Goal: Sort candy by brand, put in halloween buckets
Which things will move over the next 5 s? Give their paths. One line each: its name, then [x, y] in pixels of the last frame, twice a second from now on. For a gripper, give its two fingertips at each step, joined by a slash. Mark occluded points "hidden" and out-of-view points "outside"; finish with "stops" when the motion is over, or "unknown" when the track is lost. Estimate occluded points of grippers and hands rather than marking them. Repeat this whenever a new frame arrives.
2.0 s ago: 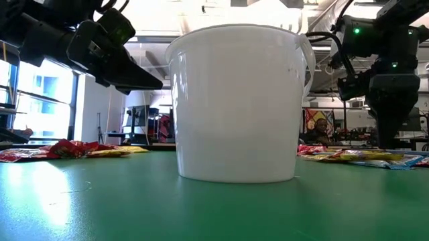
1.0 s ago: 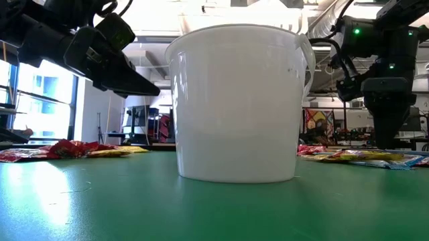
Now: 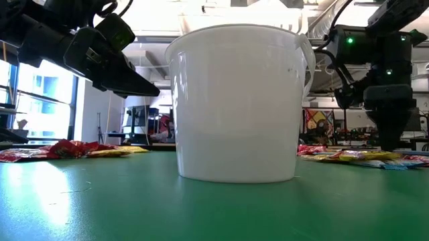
blue and silver candy packet: [401, 162] [401, 162] [401, 162] [401, 162] [402, 162] [403, 162] [404, 163] [405, 162] [407, 161] [402, 154] [365, 117]
yellow candy packet: [366, 155] [366, 155] [366, 155] [366, 155] [359, 156] [353, 156] [347, 156] [344, 156] [342, 157] stops
robot's right gripper: [386, 156]/[386, 156] [362, 130]/[362, 130] [356, 115]/[356, 115] [379, 151]/[379, 150] [378, 162]/[378, 162] [360, 135]/[360, 135] [373, 138]/[379, 140] [383, 166]/[394, 162] [386, 167]/[393, 164] [387, 160]/[393, 157] [343, 119]/[347, 118]

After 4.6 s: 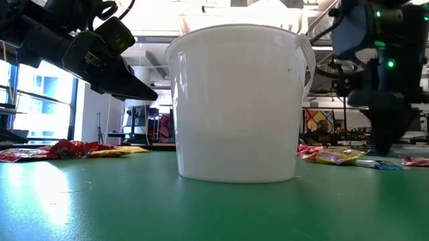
blue and silver candy packet: [400, 151] [357, 108] hidden hidden hidden hidden hidden hidden hidden hidden hidden
robot's right gripper: [382, 154]/[388, 152] [324, 108]/[329, 108] [246, 66]/[251, 68] [213, 92]/[218, 93] [213, 118]/[217, 118] [211, 119]/[218, 119] [211, 91]/[215, 91] [270, 66]/[270, 66] [313, 112]/[313, 112] [333, 140]/[342, 138] [338, 144]/[348, 142]

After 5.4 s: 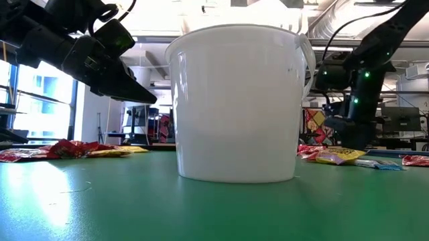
robot's right gripper: [344, 158]/[354, 156] [345, 158]/[345, 158] [333, 147]/[333, 147] [307, 121]/[307, 121] [299, 109]/[299, 109] [308, 129]/[318, 134] [303, 153]/[322, 158] [301, 154]/[319, 153] [295, 147]/[315, 148] [295, 149]/[314, 149] [311, 155]/[329, 152]

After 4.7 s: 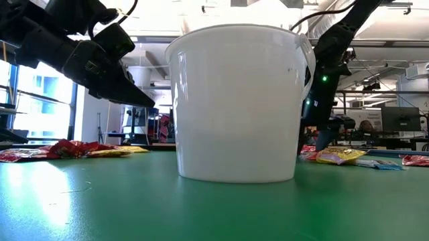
robot's right gripper: [297, 156]/[315, 154] [314, 153]/[332, 150] [313, 154]/[322, 151] [310, 158]/[320, 156] [308, 157]/[309, 157] [303, 143]/[303, 143] [315, 142]/[319, 141] [321, 156]/[330, 155] [320, 161]/[321, 161] [302, 148]/[302, 148] [272, 100]/[272, 100]

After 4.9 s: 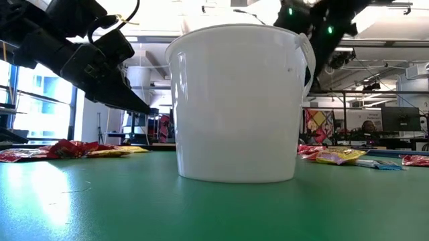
robot's left gripper: [150, 112]/[150, 111] [150, 112]/[150, 111] [150, 112]/[150, 111] [150, 112]/[150, 111] [150, 112]/[150, 111] [150, 111]/[150, 111] [139, 89]/[139, 89] [87, 90]/[86, 90] [24, 116]/[15, 118] [30, 134]/[19, 141] [39, 144]/[29, 149]
robot's right gripper: [279, 112]/[279, 112] [252, 77]/[252, 77] [237, 98]/[237, 98] [237, 107]/[237, 107] [235, 104]/[236, 104] [226, 69]/[226, 69] [260, 49]/[260, 49] [283, 69]/[283, 69] stops

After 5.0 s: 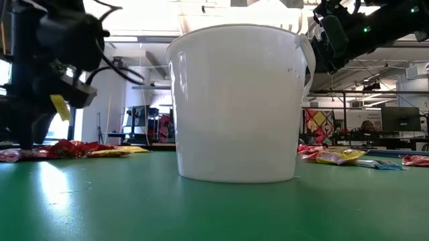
dark red candy packet: [39, 151] [38, 153] [36, 152] [42, 142] [38, 153] stops
red candy packet: [68, 149] [68, 149] [68, 149] [80, 147] stops
robot's left gripper: [39, 144]/[29, 149] [40, 149]/[33, 153] [40, 152]/[39, 152] [45, 135]/[45, 135] [57, 116]/[56, 116] [52, 129]/[41, 130] [59, 135]/[44, 136] [59, 135]/[43, 136] [66, 136]/[48, 137] [67, 138]/[48, 137] [48, 149]/[28, 151]

